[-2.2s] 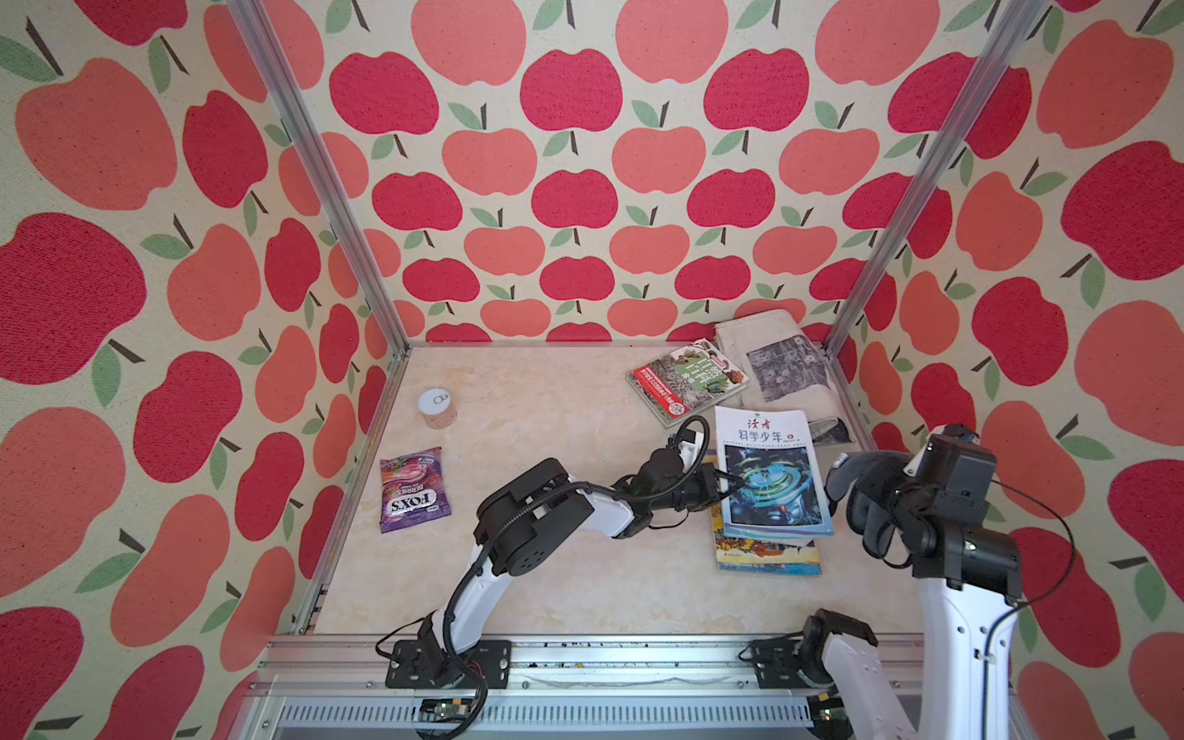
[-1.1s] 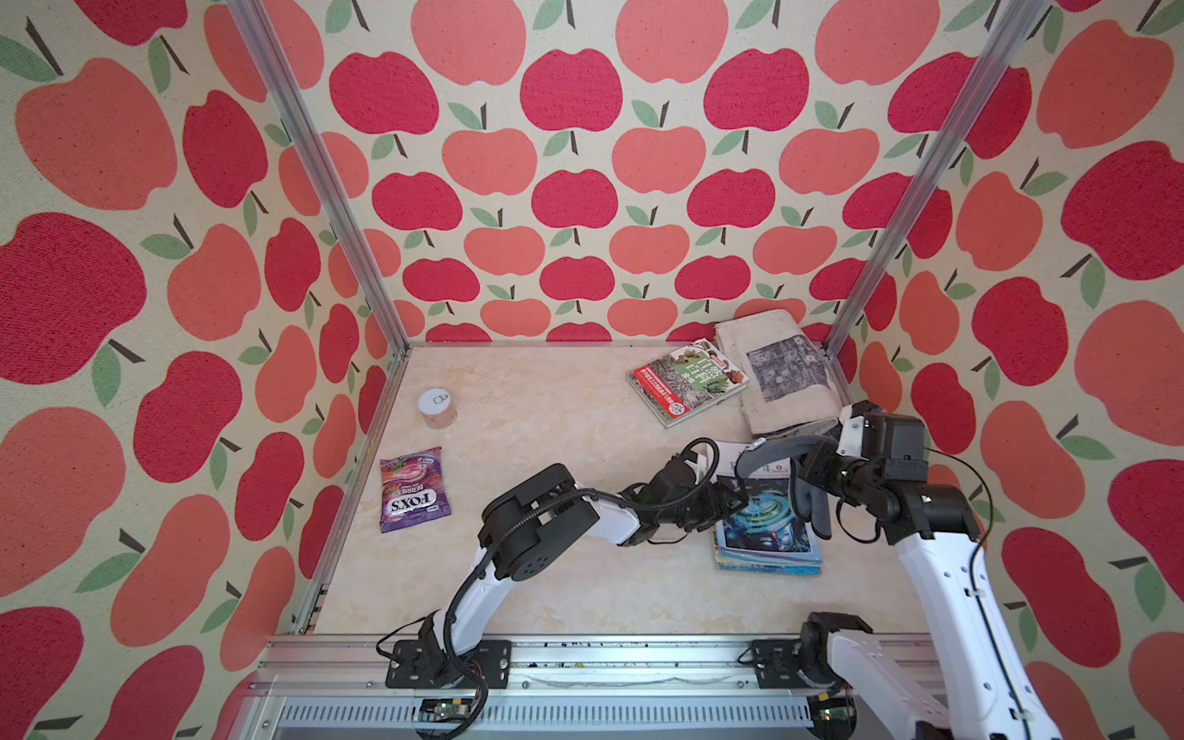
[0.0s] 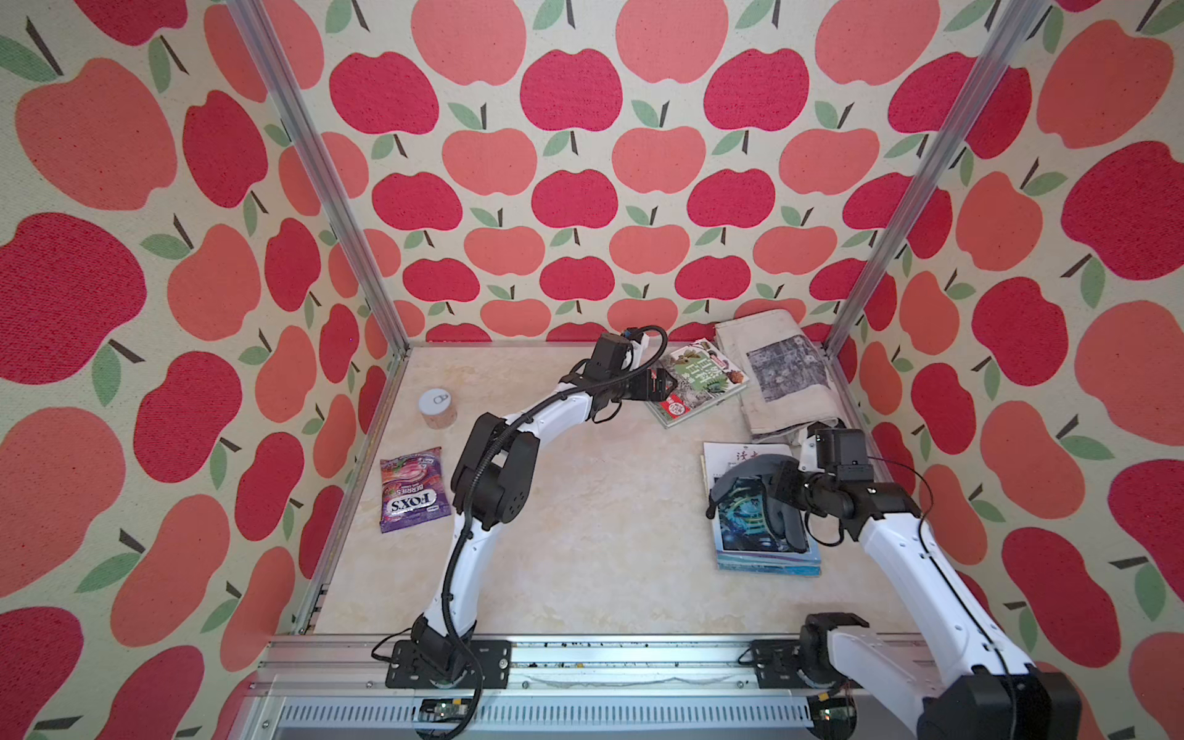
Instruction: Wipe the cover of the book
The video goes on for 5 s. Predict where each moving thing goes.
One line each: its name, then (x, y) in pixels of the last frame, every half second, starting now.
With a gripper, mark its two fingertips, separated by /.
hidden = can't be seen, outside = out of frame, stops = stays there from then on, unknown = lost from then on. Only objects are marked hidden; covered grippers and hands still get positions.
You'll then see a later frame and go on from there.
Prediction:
green and red book: (688, 379) (688, 379) (688, 379) (686, 386) (682, 397) (678, 406) (680, 406) (679, 406) (672, 409) (664, 415) (656, 421)
grey cloth: (766, 496) (757, 437) (751, 400) (731, 389) (701, 405) (692, 418) (727, 401) (726, 390) (719, 393) (719, 398) (718, 404)
left gripper: (672, 374)/(677, 388) (651, 335)/(644, 351) (646, 340)/(635, 359) (656, 359)/(643, 376) (650, 388)/(636, 406) (646, 414)/(635, 431) (651, 401)/(644, 419) (656, 385)/(651, 403) (654, 388)/(647, 405) (639, 397)/(633, 415) (623, 405)/(619, 425)
right gripper: (775, 483)/(779, 494) (766, 427)/(770, 438) (753, 385)/(758, 394) (730, 372)/(735, 381) (699, 391)/(705, 401) (692, 405)/(698, 414) (731, 387)/(736, 396) (732, 376)/(737, 386) (725, 381)/(731, 390) (726, 388)/(732, 398) (727, 396)/(733, 405)

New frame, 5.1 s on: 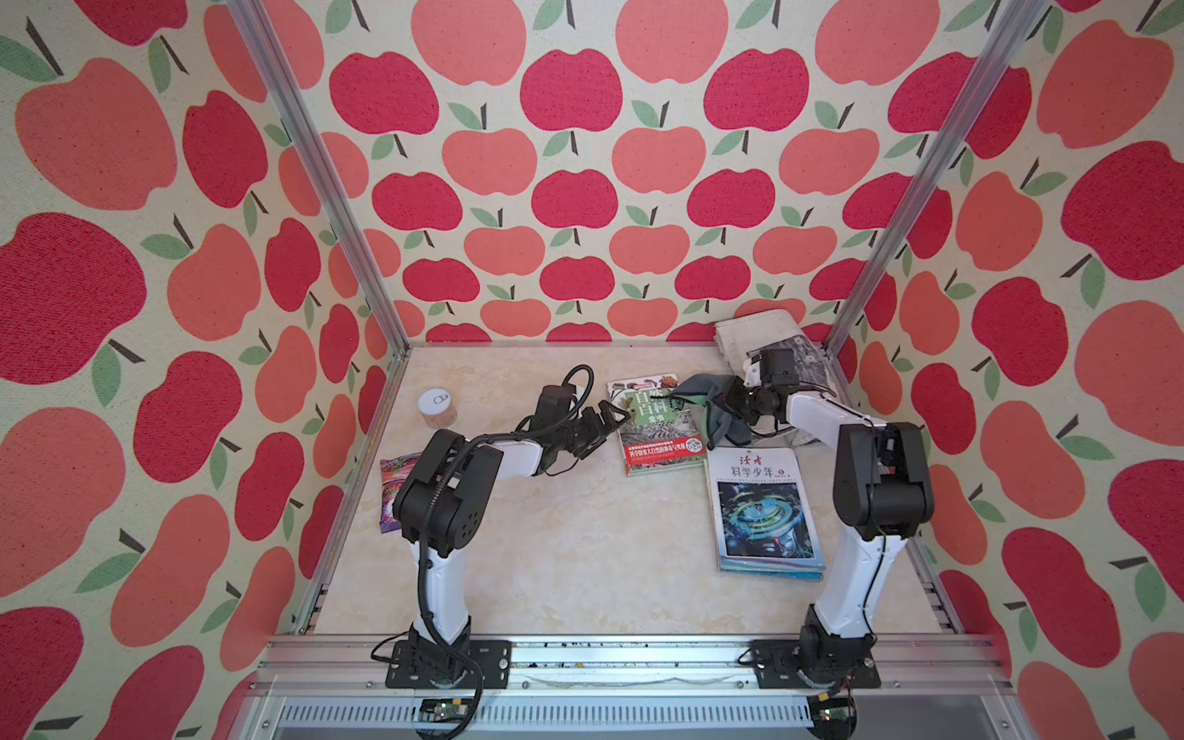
green and red book: (655, 422) (646, 428) (613, 445) (605, 481) (609, 489) stops
grey cloth: (718, 405) (695, 402) (664, 428) (653, 461) (625, 470) (614, 475) (628, 465) (615, 461) (626, 471) (603, 492) (581, 512)
left gripper: (620, 407)/(616, 427) (616, 402)/(612, 423) (593, 405)/(590, 425) (584, 444)/(580, 463) (578, 458)/(573, 477) (575, 470)/(569, 488) (580, 471)/(572, 489) (581, 470)/(572, 490) (579, 467)/(569, 488) (565, 465)/(558, 486) (551, 462)/(548, 485)
right gripper: (727, 398)/(733, 407) (704, 393)/(710, 402) (667, 422)/(674, 431) (647, 453)/(655, 462) (617, 461)/(626, 469) (606, 468)/(615, 475) (624, 461)/(633, 469) (614, 455)/(623, 463) (629, 465)/(638, 473) (605, 486)/(615, 493) (581, 507)/(592, 514)

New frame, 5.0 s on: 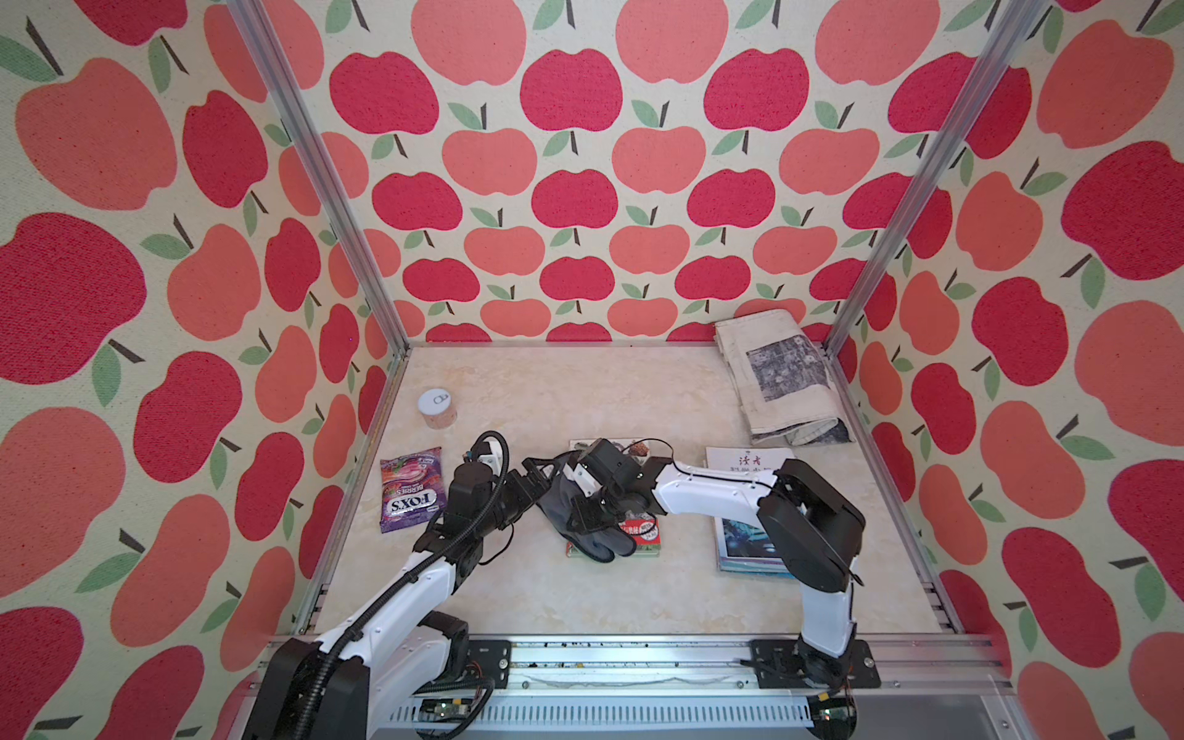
grey cloth: (581, 512) (600, 530) (636, 532) (647, 526) (649, 524) (657, 528) (669, 535) (631, 514) (626, 483) (633, 492) (639, 510)
left gripper: (551, 462)/(548, 485) (558, 464)/(549, 485) (563, 462)/(553, 484) (584, 461)/(574, 484) (612, 458)/(601, 481) (585, 447)/(577, 474) (542, 451)/(536, 480) (542, 455)/(535, 483) (549, 461)/(542, 486) (555, 463)/(548, 487) (559, 460)/(551, 484)
right gripper: (581, 507)/(592, 514) (613, 536)/(624, 543) (665, 538)/(676, 545) (671, 519)/(681, 526) (663, 506)/(672, 514) (669, 511)/(679, 518) (677, 517)/(688, 524) (622, 479)/(633, 483) (625, 454)/(636, 457) (633, 463)/(644, 468) (637, 480)/(648, 485)

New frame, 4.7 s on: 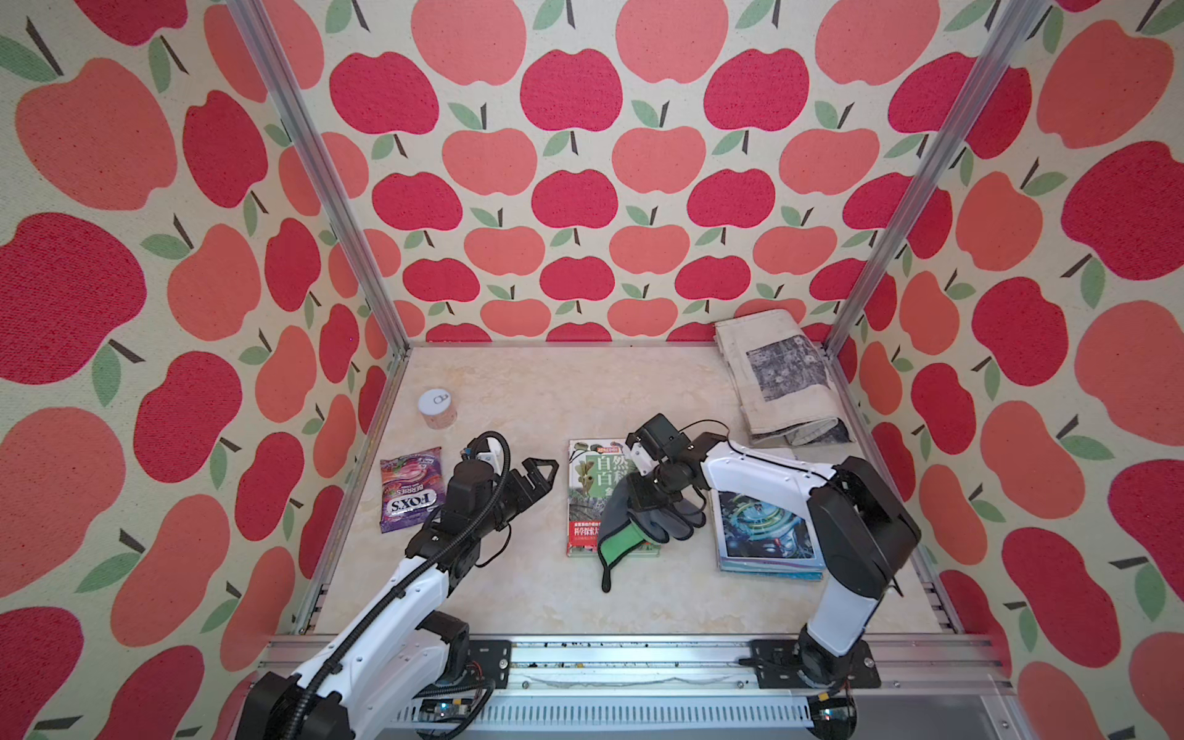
grey cloth: (642, 520) (636, 503) (621, 471) (615, 461) (613, 462) (605, 481) (627, 506) (629, 460) (601, 460) (646, 459) (655, 533)
right gripper: (638, 488)/(649, 494) (636, 474)/(648, 479) (621, 444)/(632, 450) (614, 435)/(625, 441) (610, 436)/(621, 442) (599, 455)/(610, 461) (623, 478)/(634, 483) (627, 435)/(638, 441) (597, 437)/(608, 443) (651, 435)/(662, 440) (657, 505)/(668, 511)

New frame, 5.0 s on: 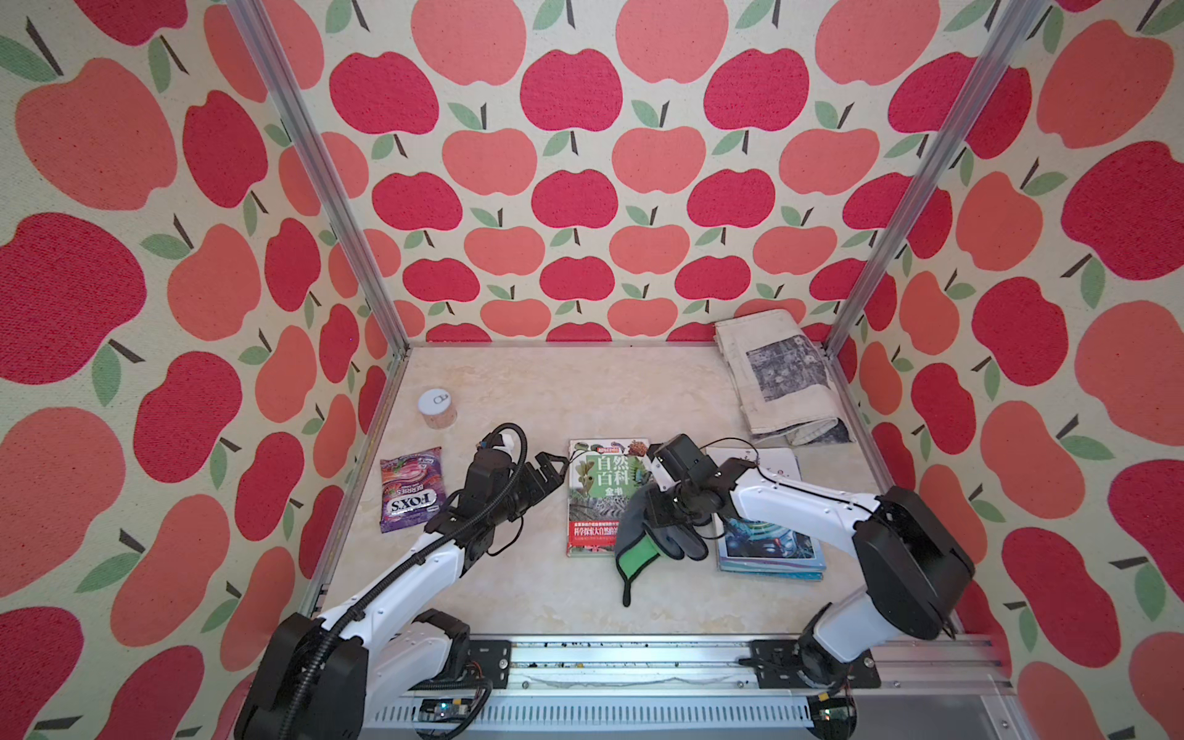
grey cloth: (655, 533) (623, 535) (602, 497) (659, 409) (687, 390) (684, 393) (693, 389) (711, 392) (710, 394) (704, 397) (710, 386)
left gripper: (568, 461)/(559, 483) (572, 462)/(562, 485) (556, 463)/(549, 484) (560, 468)/(552, 488) (593, 459)/(584, 476) (653, 389)/(646, 407) (675, 373)/(673, 389) (685, 395)/(679, 412) (693, 386)/(688, 403) (701, 370)/(697, 386) (673, 380)/(673, 395)
right gripper: (657, 505)/(668, 511) (616, 509)/(627, 514) (599, 472)/(610, 477) (662, 387)/(674, 391) (684, 363)/(696, 371) (682, 355)/(690, 374) (681, 346)/(694, 368) (682, 348)/(706, 365) (684, 348)/(708, 366) (686, 348)/(707, 368) (692, 337)/(717, 358)

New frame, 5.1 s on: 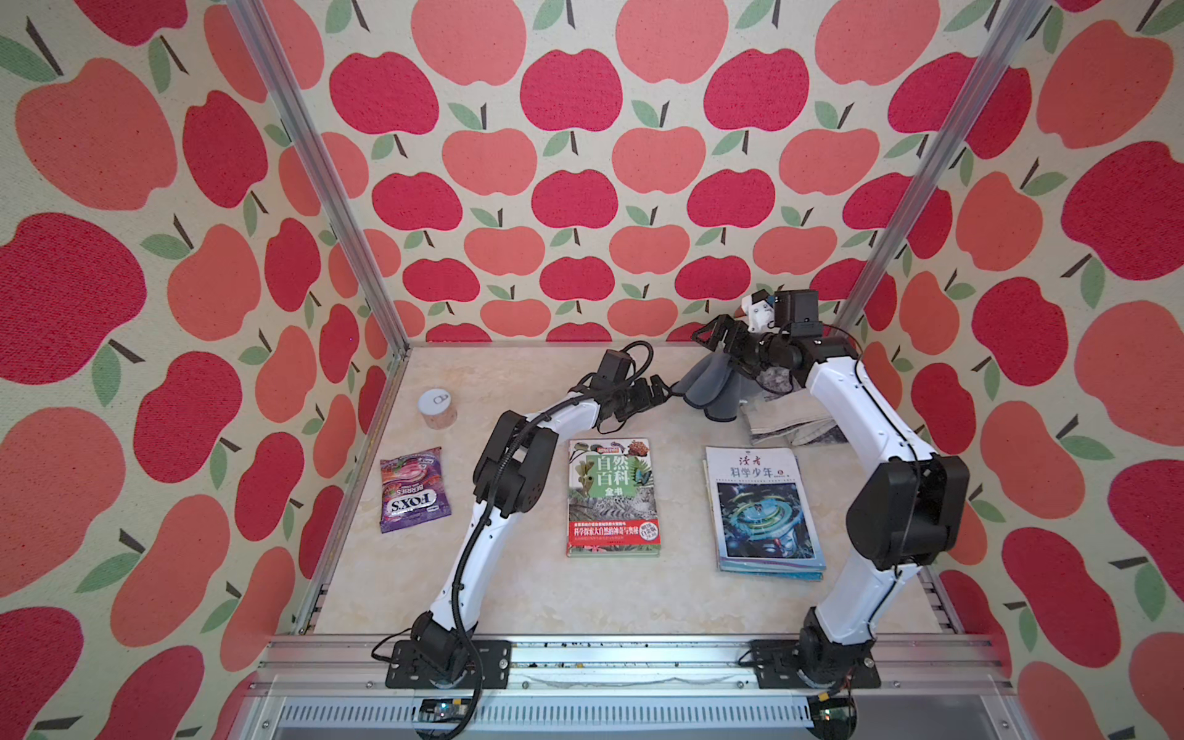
green and red book: (612, 496) (612, 496) (612, 496) (612, 496) (612, 496) (610, 491) (606, 482) (601, 474) (609, 462) (607, 481) (612, 487)
grey cloth: (712, 383) (714, 390) (703, 390) (689, 393) (647, 404) (632, 407) stops
left gripper: (666, 383)/(666, 398) (694, 403)/(684, 422) (698, 389)/(690, 407) (676, 385)/(671, 402) (612, 378)/(612, 396) (585, 389)/(584, 409) (583, 412)/(577, 433) (581, 435)/(570, 457) (596, 418)/(581, 440) (607, 468)/(583, 487) (599, 479)/(577, 494)
right gripper: (694, 335)/(720, 355) (686, 346)/(712, 364) (685, 345)/(706, 367) (679, 355)/(701, 377) (670, 403)/(692, 422) (655, 432)/(679, 451) (638, 449)/(663, 468) (620, 466)/(648, 485) (620, 464)/(648, 483) (612, 474)/(642, 488) (618, 485)/(648, 499)

